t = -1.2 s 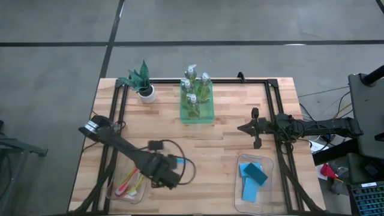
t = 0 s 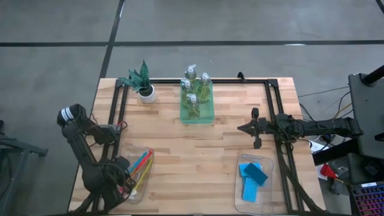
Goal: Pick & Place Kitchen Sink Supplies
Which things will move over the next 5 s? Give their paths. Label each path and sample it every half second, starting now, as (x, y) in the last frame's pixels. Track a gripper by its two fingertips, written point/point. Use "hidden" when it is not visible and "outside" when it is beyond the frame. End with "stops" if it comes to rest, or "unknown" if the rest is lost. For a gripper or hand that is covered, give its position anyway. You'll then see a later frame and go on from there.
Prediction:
robot's left gripper: (123, 175)/(126, 178) (140, 155)/(144, 160) (181, 151)/(181, 151) (175, 127)/(175, 127) (159, 124)/(159, 124) (155, 122)/(155, 122) (151, 120)/(151, 120) stops

